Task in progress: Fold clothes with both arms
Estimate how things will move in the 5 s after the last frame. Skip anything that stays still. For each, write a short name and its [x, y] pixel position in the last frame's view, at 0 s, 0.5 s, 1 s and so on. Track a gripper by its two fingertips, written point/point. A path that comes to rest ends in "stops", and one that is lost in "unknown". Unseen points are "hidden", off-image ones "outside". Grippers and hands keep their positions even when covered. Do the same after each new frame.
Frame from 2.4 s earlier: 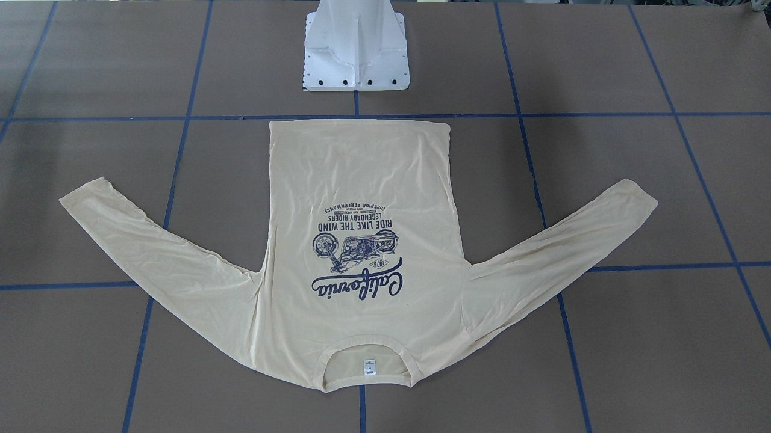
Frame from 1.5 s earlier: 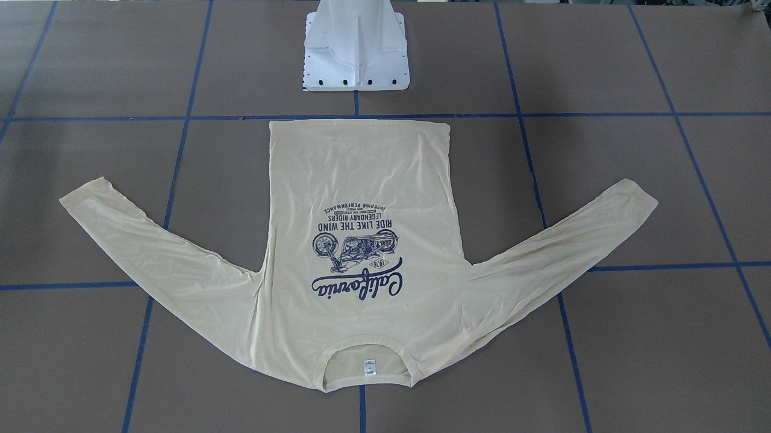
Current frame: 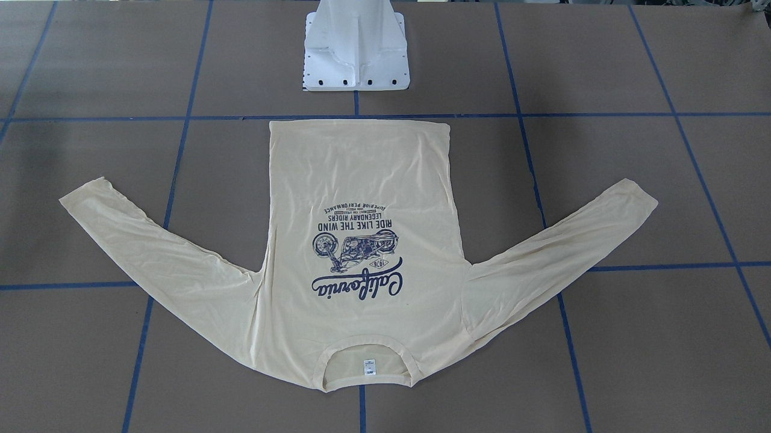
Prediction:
cream long-sleeve printed shirt: [359, 256] [359, 256] [359, 256] [359, 256] [359, 256] [359, 256] [362, 257] [366, 258] [370, 259] [375, 259] [379, 260]
robot's right gripper: outside [33, 190]/outside [58, 197]/[18, 196] [72, 202]/[33, 199] [79, 204]/[44, 200] [73, 204]/[62, 202] [81, 200]/[81, 200] [140, 218]/[140, 218] [220, 233]/[220, 233] [275, 261]/[275, 261] [331, 276]/[330, 276]

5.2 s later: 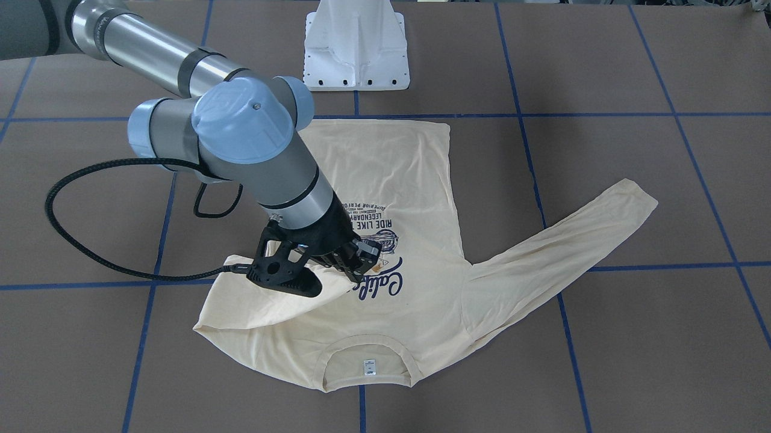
robot's left gripper: outside outside outside outside outside outside outside/[749, 147] [746, 191]/[703, 182] [700, 206]/[669, 200] [677, 201]/[653, 195] [666, 202]/[647, 197]
robot's right gripper: [358, 277]/[358, 277] [413, 262]/[412, 262] [442, 254]/[441, 254] [458, 240]/[458, 240] [457, 253]/[454, 253] [492, 258]/[464, 259] [478, 248]/[427, 247] [351, 240]/[310, 235] [272, 235]/[236, 224] [215, 233]/[180, 218] [186, 229]/[150, 215]

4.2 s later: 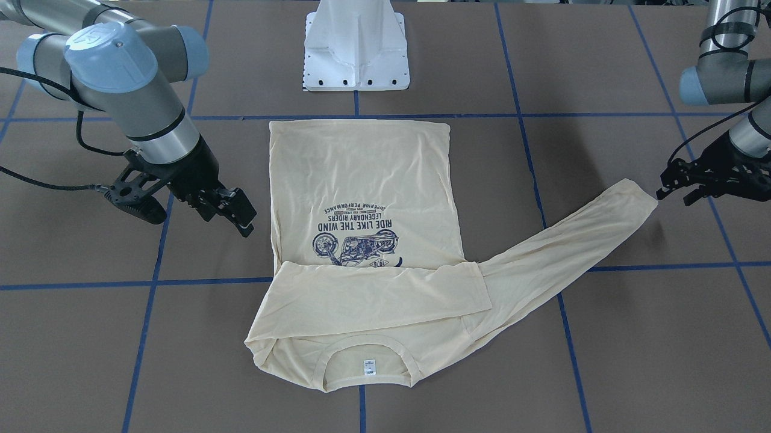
cream long-sleeve printed shirt: [388, 256] [388, 256] [388, 256] [388, 256] [388, 256] [387, 256] [383, 257] [378, 258] [374, 259] stops
robot's left gripper: [687, 204]/[659, 197] [673, 201]/[651, 196] [663, 203]/[644, 198] [659, 205]/[644, 201] [659, 206]/[645, 203] [648, 205]/[648, 205] [605, 196]/[605, 196] [506, 210]/[506, 210] [433, 212]/[433, 212] [359, 226]/[359, 226] [322, 256]/[322, 256]
robot's right gripper: [248, 233]/[213, 219] [197, 231]/[161, 217] [185, 229]/[149, 215] [185, 228]/[149, 214] [186, 228]/[150, 214] [183, 228]/[147, 214] [159, 228]/[124, 213] [125, 231]/[88, 216] [107, 234]/[69, 219] [94, 236]/[55, 221] [63, 237]/[18, 221]

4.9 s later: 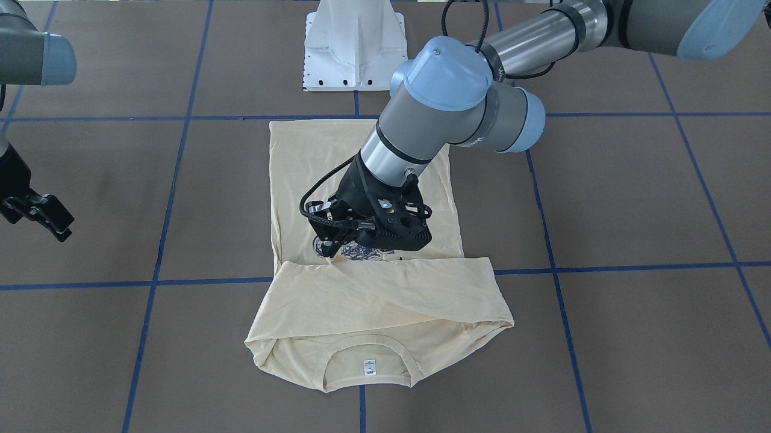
robot's left gripper: [327, 252]/[327, 252] [282, 266]/[281, 266] [281, 274]/[253, 274] [340, 238]/[291, 232] [414, 185]/[371, 172] [426, 182]/[384, 169] [429, 184]/[388, 172] [430, 185]/[389, 174] [430, 186]/[389, 174] [431, 186]/[390, 175] [457, 184]/[420, 181]
robot's right gripper: [66, 238]/[22, 222] [60, 237]/[15, 221] [60, 237]/[15, 220] [105, 224]/[66, 205] [208, 175]/[176, 158] [263, 137]/[237, 122] [289, 127]/[264, 113] [286, 130]/[263, 116] [285, 132]/[266, 119] [276, 127]/[275, 127] [273, 123]/[273, 122]

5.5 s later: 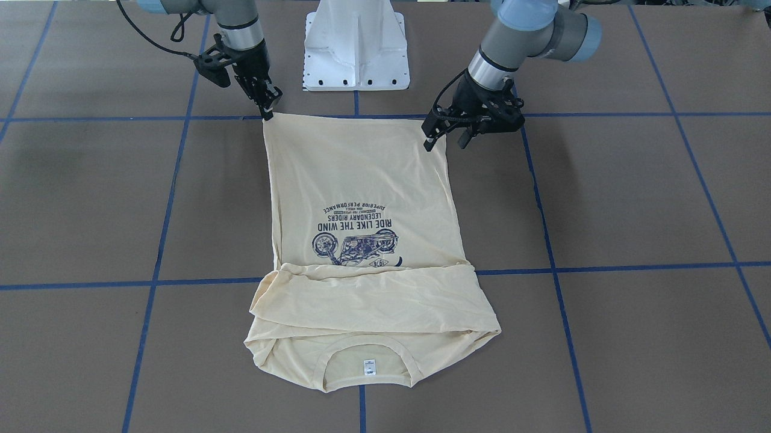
cream long-sleeve printed shirt: [366, 256] [366, 256] [366, 256] [366, 256] [366, 255] [366, 255] [366, 254] [365, 249] [361, 229] [359, 228] [359, 241]
robot's left gripper: [459, 149]/[427, 150] [458, 132]/[426, 135] [452, 121]/[425, 126] [447, 121]/[426, 125] [448, 125]/[428, 129] [448, 127]/[432, 130] [439, 128]/[439, 128] [441, 121]/[440, 121] [444, 95]/[444, 95] [440, 84]/[440, 84] [449, 134]/[449, 134]
robot's right gripper: [269, 120]/[268, 119] [269, 119]/[269, 119] [271, 118]/[270, 118] [270, 117]/[270, 117] [270, 117]/[270, 117] [270, 117]/[270, 117] [270, 117]/[269, 117] [269, 114]/[269, 114] [264, 92]/[263, 91] [257, 85]/[256, 85] [254, 126]/[254, 126]

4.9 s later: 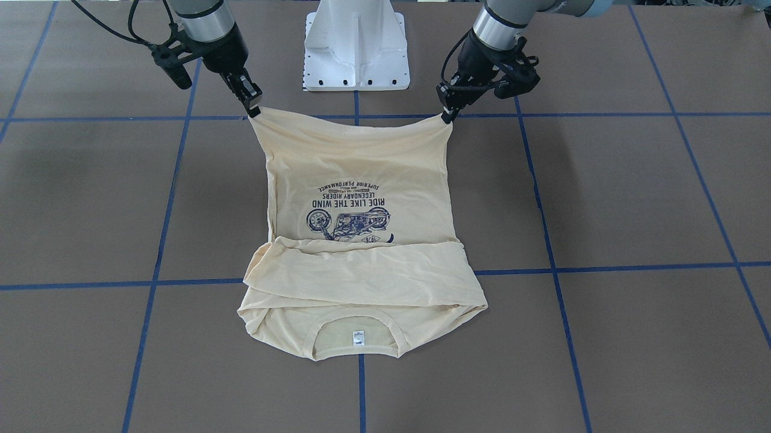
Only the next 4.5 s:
cream long-sleeve printed shirt: [359, 239] [359, 251] [360, 263] [360, 274] [360, 277] stops
robot's left gripper: [447, 124]/[446, 124] [465, 161]/[464, 162] [471, 194]/[470, 194] [482, 213]/[481, 213] [479, 241]/[479, 241] [478, 280]/[478, 280] [482, 305]/[482, 305] [486, 309]/[485, 310] [492, 312]/[487, 314] [494, 311]/[489, 313]
robot's right gripper: [255, 117]/[255, 117] [240, 170]/[239, 169] [232, 224]/[232, 223] [229, 263]/[228, 262] [230, 284]/[230, 284] [232, 304]/[232, 303] [239, 311]/[238, 310] [239, 318]/[238, 317] [253, 332]/[239, 316] [262, 302]/[236, 276]

